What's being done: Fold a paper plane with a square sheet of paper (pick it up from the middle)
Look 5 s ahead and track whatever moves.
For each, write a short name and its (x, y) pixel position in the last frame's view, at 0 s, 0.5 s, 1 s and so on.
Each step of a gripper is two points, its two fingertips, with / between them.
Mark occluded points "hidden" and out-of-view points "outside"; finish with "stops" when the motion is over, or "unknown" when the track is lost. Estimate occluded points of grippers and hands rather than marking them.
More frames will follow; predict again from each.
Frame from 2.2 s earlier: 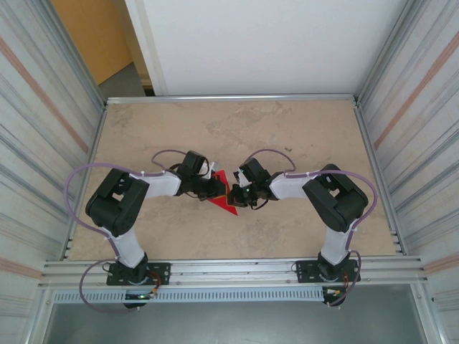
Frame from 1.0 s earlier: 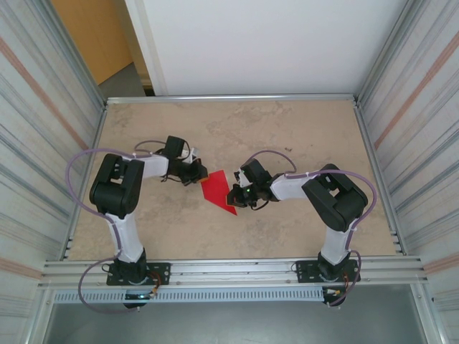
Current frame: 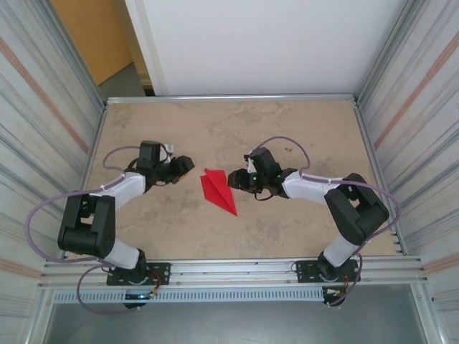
red folded paper: (218, 190) (218, 190) (218, 190) (217, 179) (215, 165) (215, 161) (216, 160) (215, 159) (208, 155) (208, 157) (219, 166)
robot's left gripper: (188, 171)/(195, 165) (203, 184)/(209, 178) (203, 183)/(210, 178) (202, 176)/(208, 170) (211, 165)/(216, 160) (217, 161)/(219, 160) (217, 161)/(218, 161) (215, 162)/(216, 162) (214, 157)/(215, 157) (210, 164)/(211, 164) (215, 174)/(216, 175)
robot's right gripper: (228, 182)/(236, 184) (227, 184)/(234, 185) (224, 183)/(229, 184) (224, 171)/(224, 171) (224, 156)/(224, 156) (226, 155)/(226, 155) (226, 154)/(227, 154) (240, 151)/(247, 154) (269, 154)/(279, 159) (285, 157)/(296, 163) (291, 161)/(302, 168)

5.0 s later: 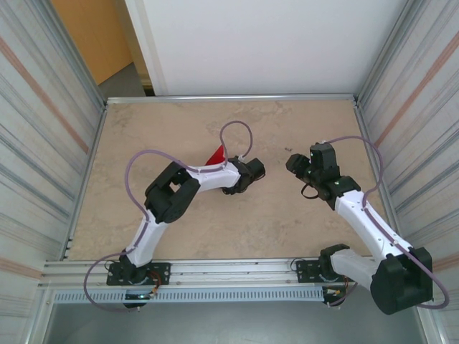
red folded paper: (219, 166) (224, 171) (222, 176) (224, 177) (228, 180) (232, 184) (235, 185) (235, 185) (234, 184) (234, 183) (237, 179)
robot's left gripper: (215, 174)/(216, 175) (223, 178)/(229, 183) (230, 184)/(241, 188) (212, 175)/(222, 174) (210, 182)/(219, 180) (226, 190)/(231, 187) (226, 190)/(230, 187) (226, 190)/(230, 187) (226, 189)/(229, 187) (223, 188)/(229, 184) (223, 182)/(232, 184)
robot's right gripper: (291, 161)/(302, 168) (289, 161)/(301, 169) (286, 161)/(300, 170) (277, 161)/(296, 172) (265, 167)/(282, 177) (249, 184)/(259, 194) (243, 191)/(249, 197) (241, 191)/(245, 196) (238, 186)/(241, 190) (240, 187)/(240, 188) (243, 183)/(244, 183)

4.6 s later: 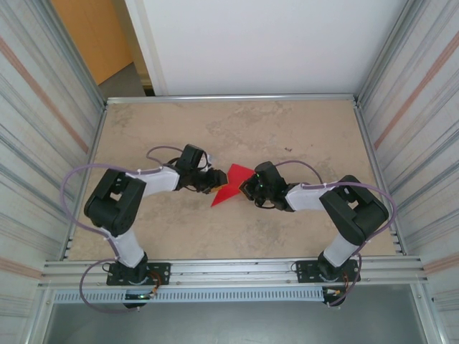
robot's left gripper: (222, 186)/(228, 183) (224, 183)/(234, 187) (228, 188)/(237, 196) (229, 190)/(236, 198) (231, 191)/(235, 196) (232, 195)/(235, 199) (233, 197)/(236, 199) (228, 196)/(231, 197) stops
robot's right gripper: (240, 187)/(241, 188) (244, 182)/(244, 182) (244, 183)/(245, 183) (244, 183)/(244, 183) (244, 183)/(244, 184) (252, 173)/(259, 185) (258, 174)/(268, 185) (246, 184)/(260, 190) (235, 181)/(249, 185) stops

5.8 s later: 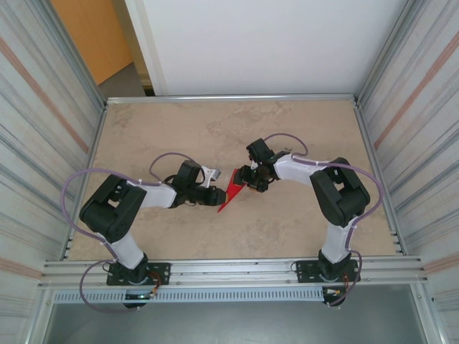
robot's left gripper: (225, 199)/(228, 199) (224, 201)/(226, 201) (224, 200)/(225, 200) (224, 200)/(225, 199) (224, 199)/(224, 199) (223, 199)/(224, 199) (222, 200)/(225, 198) (217, 201)/(222, 198) (217, 203)/(224, 201) (217, 203)/(221, 202) (217, 203)/(219, 203)
robot's right gripper: (236, 183)/(249, 187) (236, 184)/(249, 188) (236, 183)/(249, 187) (237, 170)/(248, 174) (227, 180)/(233, 182) stops

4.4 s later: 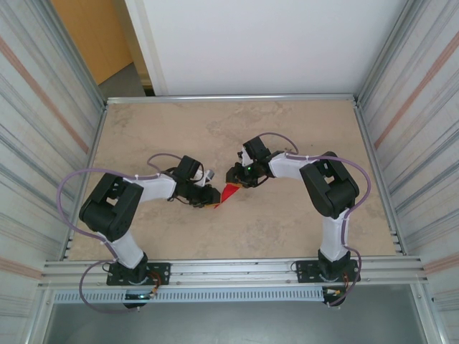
robot's left gripper: (217, 203)/(221, 202) (217, 203)/(219, 203) (217, 204)/(219, 203) (217, 203)/(220, 203) (220, 193)/(223, 192) (230, 192)/(230, 192) (228, 192)/(228, 192) stops

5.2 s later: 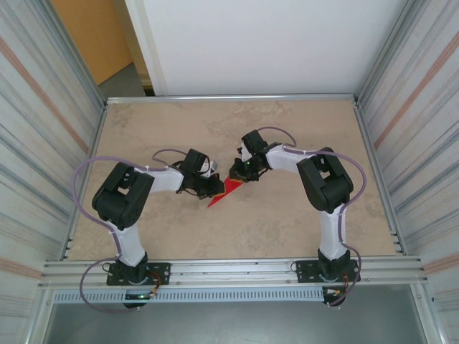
robot's right gripper: (230, 178)/(233, 178) (228, 181)/(228, 181) (227, 182)/(227, 182) (230, 185)/(231, 185) (255, 171)/(255, 171) (241, 172)/(241, 172) (231, 183)/(231, 183) stops

